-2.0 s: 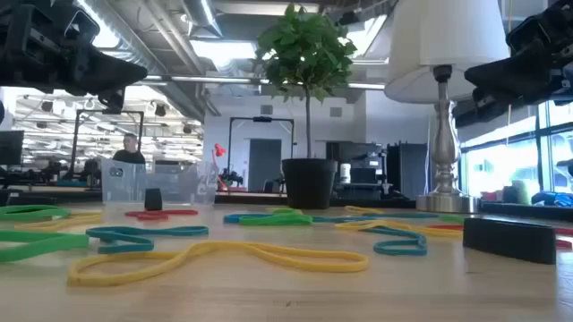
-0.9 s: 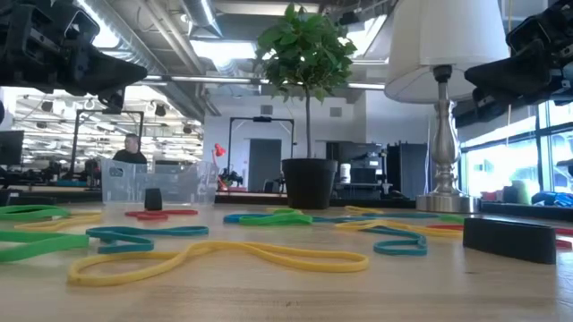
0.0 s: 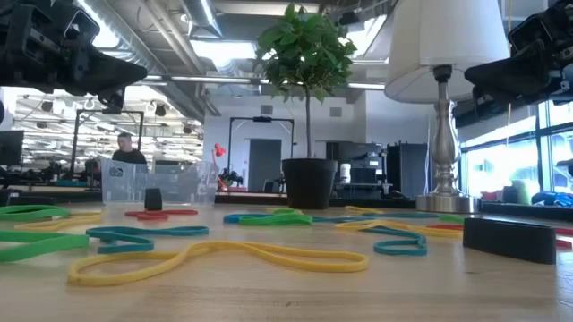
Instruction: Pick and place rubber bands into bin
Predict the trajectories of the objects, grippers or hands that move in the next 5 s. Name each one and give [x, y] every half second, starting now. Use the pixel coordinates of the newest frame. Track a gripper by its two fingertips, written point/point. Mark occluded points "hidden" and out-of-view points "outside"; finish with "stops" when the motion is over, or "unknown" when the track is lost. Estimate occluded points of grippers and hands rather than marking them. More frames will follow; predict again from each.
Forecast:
robot's left gripper: [146, 75]/[146, 74] [146, 74]/[146, 74] [146, 74]/[146, 74] [146, 75]/[146, 74] [146, 74]/[146, 74] [146, 74]/[146, 74] [147, 73]/[146, 73] [131, 88]/[131, 88] [115, 108]/[115, 107] [68, 152]/[69, 152] [45, 174]/[59, 178]
robot's right gripper: [469, 72]/[467, 74] [469, 72]/[467, 74] [461, 51]/[461, 51] [450, 41]/[450, 41] [441, 65]/[440, 66] [440, 68]/[440, 68] [417, 86]/[417, 86] [431, 118]/[431, 118] [486, 137]/[486, 137] [495, 135]/[494, 136] [495, 135]/[494, 136]

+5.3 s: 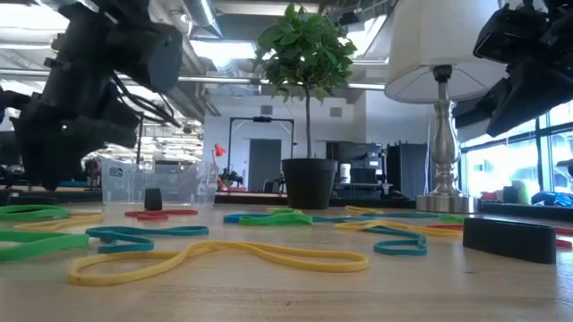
black eraser: [36, 199] [36, 199] [37, 199] [40, 199] [43, 199] [43, 199] [43, 199] [55, 194] [107, 165] [158, 136] [175, 132]
robot's left gripper: [33, 184]/[46, 191] [29, 191]/[36, 196] [16, 207]/[22, 210] [27, 211]/[27, 211] [64, 178]/[64, 178] [46, 184]/[48, 185] [41, 196]/[45, 200] [50, 200]/[50, 200] [81, 182]/[81, 182] [161, 122]/[161, 122] [167, 131]/[167, 131]
robot's right gripper: [493, 132]/[492, 133] [490, 129]/[490, 130] [490, 129]/[490, 130] [490, 129]/[489, 130] [490, 129]/[489, 129] [486, 122]/[485, 123] stops

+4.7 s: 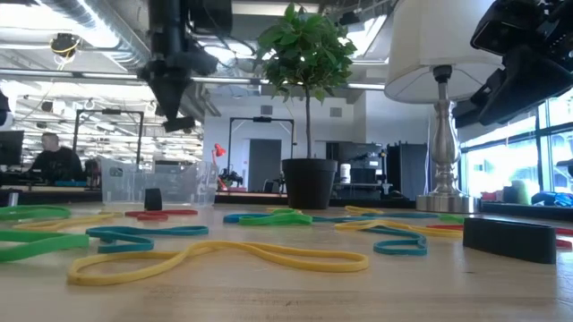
black eraser: [179, 124] [172, 137] [171, 137] [172, 154] [166, 177] [163, 192] stops
robot's left gripper: [172, 122]/[172, 122] [166, 132]/[166, 132] [166, 132]/[166, 132] [166, 152]/[166, 152] [161, 179]/[162, 179] [155, 174]/[159, 176] [180, 98]/[181, 97] [178, 68]/[178, 68] [139, 96]/[139, 96] [132, 77]/[132, 77] [122, 53]/[122, 53]
robot's right gripper: [484, 120]/[483, 121] [484, 120]/[483, 121] [484, 120]/[483, 121] [484, 120]/[483, 121] [484, 120]/[483, 121] [484, 120]/[483, 121] [484, 120]/[483, 121] [482, 116]/[481, 116] [435, 66]/[435, 66] [396, 120]/[397, 120] [426, 199]/[439, 200]

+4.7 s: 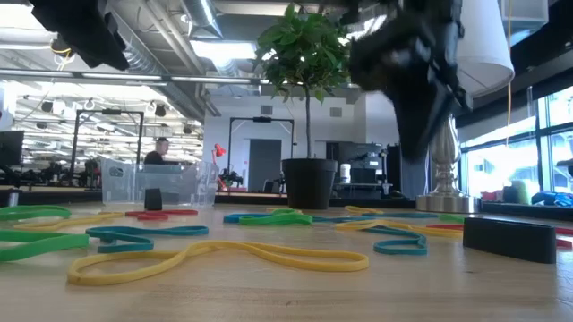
yellow rubber band: [399, 228] [399, 228] [399, 228] [401, 229] [387, 134] [312, 54] [302, 49] [303, 55] [297, 58] [262, 76] [214, 121]
robot's left gripper: [127, 67]/[127, 67] [121, 52]/[121, 52] [118, 51]/[118, 51] [125, 52]/[125, 51] [175, 28]/[173, 22] [264, 2]/outside [317, 21]/[328, 2] [325, 18]/[327, 13] [324, 20]/[324, 20] [254, 60]/[254, 60] [194, 93]/[194, 93]
robot's right gripper: [410, 166]/[415, 168] [438, 203]/[454, 202] [452, 230]/[470, 227] [465, 231]/[466, 231] [397, 68]/[397, 68] [322, 16]/[322, 16] [310, 4]/[310, 4] outside [312, 0]/[312, 4] [322, 11]/[325, 23] [323, 19]/[328, 30]

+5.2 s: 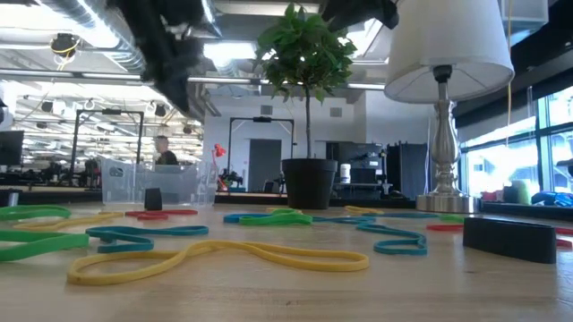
yellow rubber band: [193, 141] [185, 163] [176, 185] [172, 197] stops
green rubber band: [32, 213] [32, 213] [32, 213] [32, 213] [32, 213] [32, 213] [32, 213] [54, 195] [108, 150] [163, 105] [178, 134]
robot's left gripper: [186, 115]/[186, 115] [175, 170]/[176, 170] [171, 175]/[178, 175] [177, 130]/[187, 126] [178, 96]/[188, 85] [104, 103]/[113, 99] [41, 170]/[46, 171] [36, 217]/[43, 219] [57, 193]/[57, 193] [153, 95]/[153, 95] [179, 140]/[179, 140]
robot's right gripper: [323, 20]/[329, 31] [322, 20]/[330, 32] [333, 47]/[343, 57] [396, 120]/[400, 124] [474, 129]/[474, 131] [467, 130]/[467, 133] [465, 121]/[465, 125] [460, 110]/[459, 114] [460, 110]/[459, 114] [456, 110]/[456, 114] [433, 101]/[434, 104]

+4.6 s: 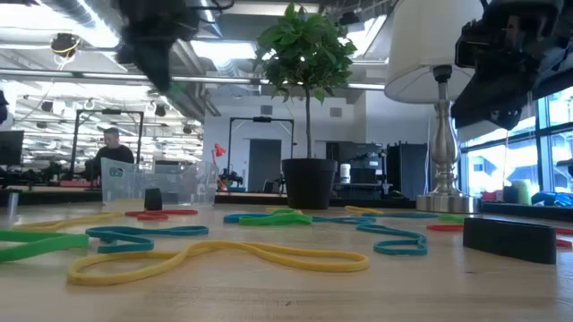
green rubber band: [174, 96] [179, 144] [184, 191] [181, 197] stops
robot's left gripper: [168, 94]/[168, 94] [185, 152]/[185, 152] [187, 188]/[187, 188] [190, 189]/[187, 190] [181, 139]/[184, 140] [183, 81]/[184, 81] [193, 56]/[193, 56] [179, 71]/[179, 71] [173, 60]/[173, 60] [170, 31]/[170, 31] [192, 22]/[192, 21]
robot's right gripper: [451, 111]/[451, 115] [431, 99]/[432, 103] [428, 101]/[429, 105] [428, 101]/[429, 105] [428, 102]/[429, 105] [433, 101]/[434, 104] [457, 110]/[456, 113] [516, 118]/[516, 118] outside outside outside

